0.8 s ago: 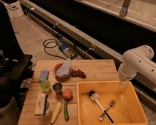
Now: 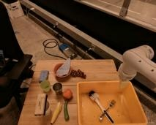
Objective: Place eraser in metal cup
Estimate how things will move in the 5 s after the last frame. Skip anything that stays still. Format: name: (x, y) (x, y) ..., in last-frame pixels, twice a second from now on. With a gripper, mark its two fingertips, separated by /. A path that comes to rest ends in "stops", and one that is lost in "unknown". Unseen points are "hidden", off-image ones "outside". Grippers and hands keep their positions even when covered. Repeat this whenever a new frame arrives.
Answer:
robot's right gripper: (121, 89)/(117, 74) (121, 89)/(117, 74) (121, 89)/(117, 74) (121, 88)/(117, 73) (113, 86)/(103, 73) (105, 97)/(91, 85) (103, 96)/(88, 86) (89, 92)/(73, 86) (70, 91)/(53, 89) (69, 91)/(51, 89) (59, 93)/(41, 93)

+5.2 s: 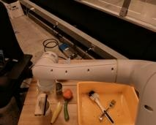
whiteboard eraser: (41, 105) (41, 105) (41, 105) (41, 105) (42, 105) (44, 101) (46, 91) (50, 84) (55, 82) (57, 84) (57, 85)
robot's right gripper: (55, 95)/(37, 96) (53, 98)/(35, 99) (50, 100)/(32, 102) (51, 102)/(34, 103) (48, 104)/(37, 105) (41, 103)/(40, 103) (44, 93)/(42, 94) (50, 81)/(48, 81) (55, 82)/(54, 82) (61, 85)/(51, 84) (65, 87)/(48, 84)

